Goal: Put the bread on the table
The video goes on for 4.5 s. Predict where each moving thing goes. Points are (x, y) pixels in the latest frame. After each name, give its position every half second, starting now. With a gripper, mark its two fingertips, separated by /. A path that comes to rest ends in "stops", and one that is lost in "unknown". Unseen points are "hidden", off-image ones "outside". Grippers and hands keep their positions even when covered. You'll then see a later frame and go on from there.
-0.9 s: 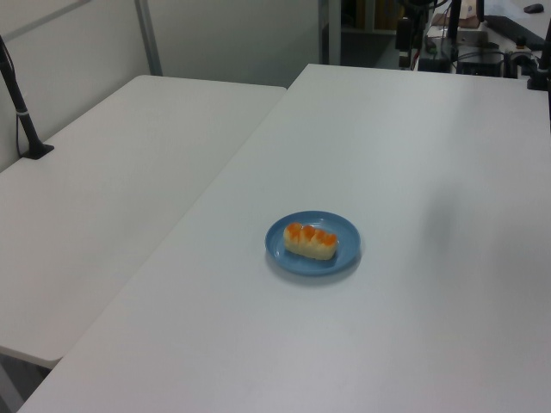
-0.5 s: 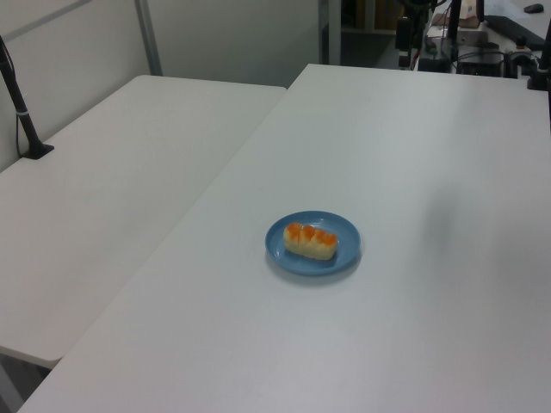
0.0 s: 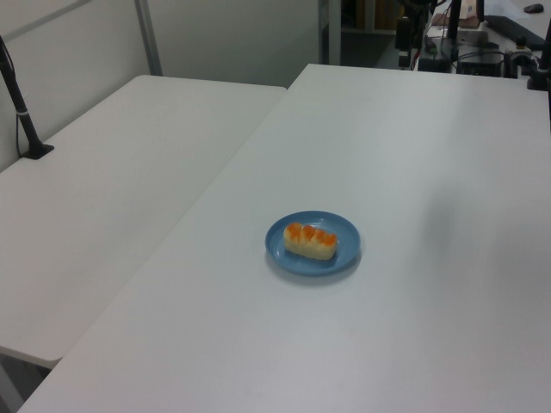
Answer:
bread loaf: (310, 241) (310, 241) (310, 241) (310, 241) (310, 242) (309, 231) (319, 194) (342, 160) (349, 161) (350, 163)
gripper: (416, 49)/(405, 67) (407, 68)/(397, 84) (366, 132)/(353, 151) (338, 209)/(321, 232) (321, 233)/(302, 253) (312, 243)/(304, 252) (324, 196)/(319, 204) (349, 158)/(345, 166) (356, 159)/(349, 174) (357, 126)/(345, 147)

